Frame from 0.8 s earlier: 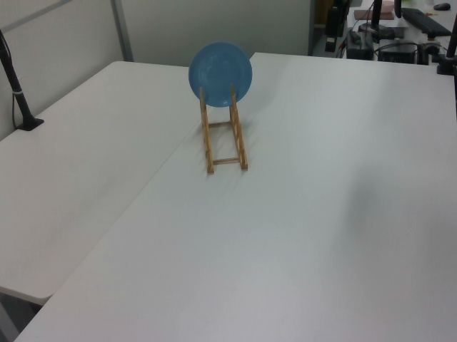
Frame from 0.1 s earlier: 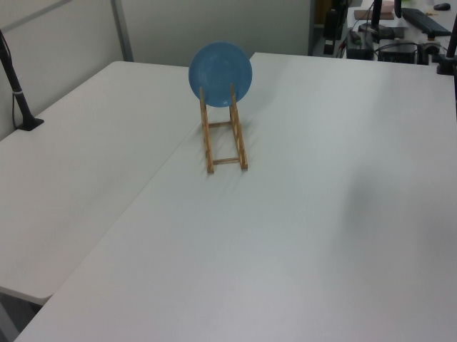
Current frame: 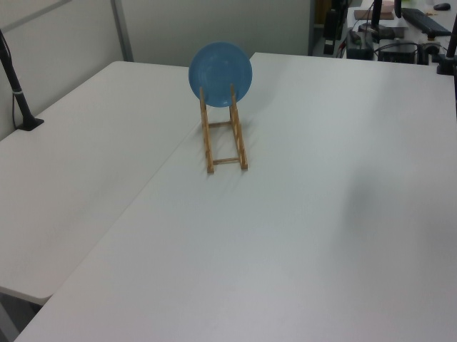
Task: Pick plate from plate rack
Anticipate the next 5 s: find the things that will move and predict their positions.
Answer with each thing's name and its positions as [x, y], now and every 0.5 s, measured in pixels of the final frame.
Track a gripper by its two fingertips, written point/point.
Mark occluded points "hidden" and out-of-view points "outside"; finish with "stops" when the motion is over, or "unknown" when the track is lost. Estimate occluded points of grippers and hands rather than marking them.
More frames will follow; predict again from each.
blue plate: [220, 74] [220, 74] [220, 74] [220, 74] [220, 74] [220, 74] [220, 74] [219, 74] [216, 55] [229, 32] [289, 44]
gripper: [336, 40]/[328, 54] [335, 40]/[328, 54] [332, 35]/[331, 49] [288, 24]/[279, 38] [268, 29]/[254, 40] [259, 45]/[244, 55] [253, 54]/[239, 62] [243, 62]/[241, 63] [242, 56]/[240, 57] [251, 17]/[250, 17] [304, 26]/[303, 26]

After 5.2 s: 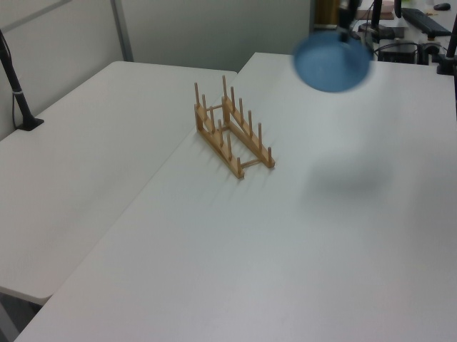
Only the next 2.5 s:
blue plate: [332, 61] [372, 106] [356, 140] [349, 160] stops
gripper: [342, 41]/[341, 41] [368, 88]/[368, 89] [354, 122]/[354, 122] [349, 140]/[349, 141] [340, 100]/[336, 105] [352, 31]/[338, 37]

